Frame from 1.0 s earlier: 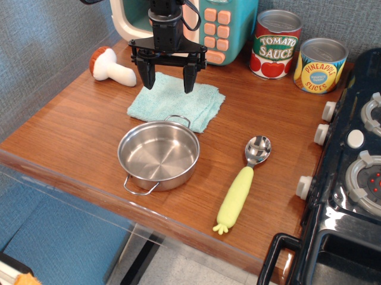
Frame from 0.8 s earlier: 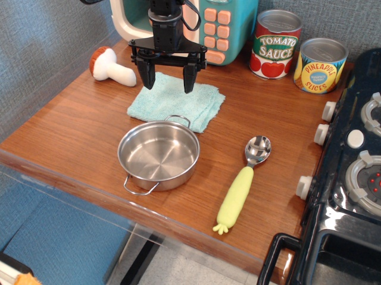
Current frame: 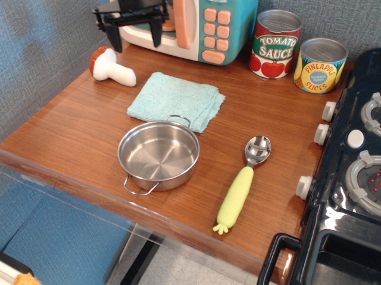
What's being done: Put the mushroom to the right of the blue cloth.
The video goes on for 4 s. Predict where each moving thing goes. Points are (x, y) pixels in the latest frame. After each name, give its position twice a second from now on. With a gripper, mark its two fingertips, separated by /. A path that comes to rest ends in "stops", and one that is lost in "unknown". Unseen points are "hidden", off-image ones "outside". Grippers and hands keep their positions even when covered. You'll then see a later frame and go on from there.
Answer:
white toy mushroom with brown cap: (111, 67) (107, 69) (101, 73) (109, 74) (157, 65) (234, 77) (268, 91) (272, 124) (274, 131)
black robot gripper: (118, 52)/(157, 46) (108, 64)/(141, 61) (102, 80)/(131, 80) (113, 78)/(130, 78) (158, 58)/(168, 59) (240, 72)/(250, 75) (273, 88)/(285, 92) (251, 80)/(286, 89) (242, 72)/(285, 83)

